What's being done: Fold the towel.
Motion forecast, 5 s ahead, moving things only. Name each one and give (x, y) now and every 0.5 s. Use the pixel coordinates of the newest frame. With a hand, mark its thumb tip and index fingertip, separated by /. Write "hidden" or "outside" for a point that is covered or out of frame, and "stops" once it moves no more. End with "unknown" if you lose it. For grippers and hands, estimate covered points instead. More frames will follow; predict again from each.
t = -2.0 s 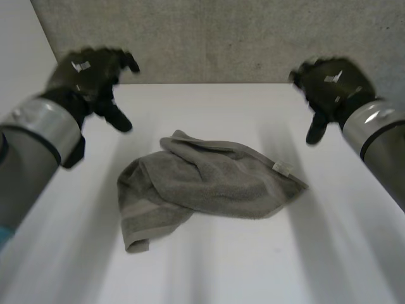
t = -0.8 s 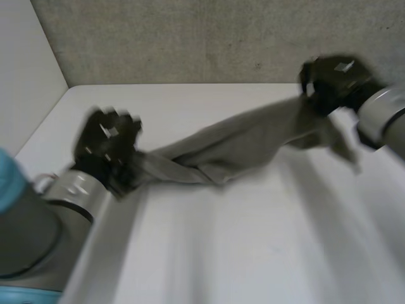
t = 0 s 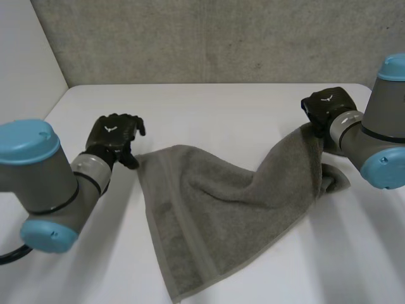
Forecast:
gray towel: (233, 207) (233, 208) (233, 208) (233, 208) (233, 208) (233, 208) (234, 204) (236, 197) (237, 197) (235, 201) (233, 187)
left robot hand: (135, 165)/(143, 133) (166, 277)/(202, 212) (172, 278)/(208, 217) (178, 280)/(213, 223) (184, 282)/(219, 229) (189, 292)/(224, 243) (188, 274)/(217, 235) (183, 243)/(202, 214) (179, 250)/(200, 219) (184, 271)/(208, 240) (171, 253)/(194, 223)
right robot hand: (320, 131)/(310, 120) (328, 143)/(319, 131) (328, 146)/(319, 133) (327, 149)/(319, 136) (327, 151)/(318, 138) (327, 152)/(318, 139) (327, 152)/(318, 139) (328, 150)/(320, 136) (334, 140)/(324, 128) stops

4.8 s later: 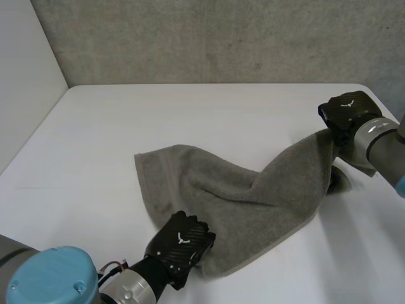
gray towel: (235, 201) (229, 166) (223, 131) (221, 131) (220, 161) (212, 163) (211, 164) (211, 164) (212, 164) (213, 165) (215, 167)
left robot hand: (184, 277)/(209, 245) (152, 216)/(171, 191) (120, 154)/(132, 136) (99, 126)/(106, 116) (90, 138)/(97, 130) (76, 135)/(84, 127) stops
right robot hand: (338, 139)/(328, 127) (330, 135)/(319, 122) (322, 131)/(310, 117) (311, 148)/(298, 132) (319, 184)/(297, 143) (307, 231)/(289, 175) (305, 235)/(290, 181) (306, 238)/(291, 184) (313, 229)/(302, 176) (316, 215)/(306, 179) (315, 219)/(302, 192)

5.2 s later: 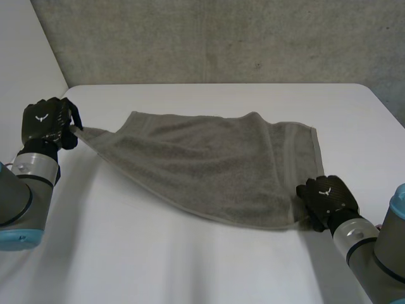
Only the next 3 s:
gray towel: (216, 168) (218, 172) (217, 150) (218, 170) (224, 172) (226, 155) (225, 164)
left robot hand: (73, 135)/(81, 128) (73, 135)/(81, 128) (66, 127)/(75, 119) (72, 155)/(80, 149) (107, 139)/(113, 130) (116, 123)/(120, 111) (123, 132)/(124, 82)
right robot hand: (315, 224)/(302, 196) (315, 243)/(297, 208) (356, 181)/(344, 155) (363, 176)/(345, 160) (340, 143)/(329, 130) (337, 127)/(330, 112) (333, 127)/(327, 78)

